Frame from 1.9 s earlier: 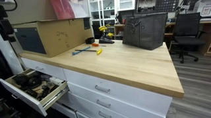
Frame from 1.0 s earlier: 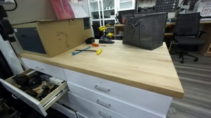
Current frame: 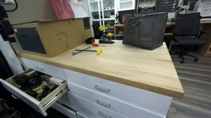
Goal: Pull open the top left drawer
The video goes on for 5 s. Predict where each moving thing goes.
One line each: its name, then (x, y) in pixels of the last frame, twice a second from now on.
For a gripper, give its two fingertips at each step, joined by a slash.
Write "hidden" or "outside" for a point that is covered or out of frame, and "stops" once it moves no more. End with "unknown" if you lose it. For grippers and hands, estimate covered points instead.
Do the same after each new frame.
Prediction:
gripper: (15, 42)/(8, 41) (22, 49)/(16, 47) (23, 59)/(17, 56) (22, 64)/(18, 60) (22, 68)/(21, 64) (22, 74)/(24, 69) (27, 74)/(29, 68) (28, 74)/(31, 68) (31, 74)/(34, 67) (34, 74)/(37, 67) (35, 74)/(39, 67)

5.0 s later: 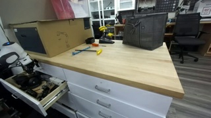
gripper: (35, 74)/(39, 67) (35, 75)/(39, 68) (35, 76)/(40, 69) (35, 76)/(40, 69) (34, 76)/(40, 69) (33, 76)/(39, 69) (31, 77)/(38, 70) (29, 77)/(36, 70) (18, 82)/(26, 74) outside/(4, 88) (14, 87)/(20, 79)

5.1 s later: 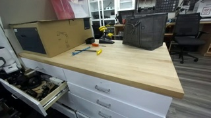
gripper: (17, 85)/(23, 78) (36, 79)/(40, 72) (35, 79)/(38, 72) (31, 78)/(33, 71) (29, 76)/(32, 70) (29, 74)/(32, 67) (34, 73)/(37, 65) (36, 75)/(40, 67) (38, 76)/(41, 69) (37, 77)/(41, 69) (36, 77)/(41, 70)

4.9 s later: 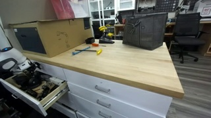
white drawer with metal handle: (43, 69) (43, 70) (43, 70) (42, 70) (42, 70) (41, 70) (40, 72) (36, 74) (36, 74) (37, 73) (38, 73)
gripper: (36, 77)/(41, 70) (36, 77)/(41, 70) (35, 77)/(40, 70) (33, 78)/(39, 71) (33, 78)/(38, 71) (32, 79)/(37, 71) (29, 81)/(34, 73) (18, 86)/(22, 78) (18, 82)/(18, 76) (21, 69)/(18, 63) (22, 61)/(21, 54)

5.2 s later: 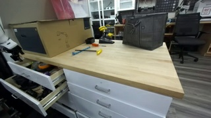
white drawer with metal handle: (38, 73) (38, 73) (37, 73) (37, 73) (36, 74) (35, 74) (34, 75) (33, 76) (32, 76) stops
gripper: (22, 61)/(23, 54) (24, 64)/(29, 58) (27, 68)/(33, 62) (25, 69)/(31, 63) (26, 69)/(29, 66) (26, 70)/(26, 70) (20, 72)/(20, 72) (16, 74)/(16, 74) (11, 76)/(11, 76) (14, 76)/(14, 76) (6, 73)/(6, 72)

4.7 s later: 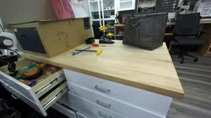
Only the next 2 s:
gripper: (14, 76)/(14, 76) (2, 71)/(2, 70) outside (19, 56)/(12, 57) (42, 48)/(34, 49)

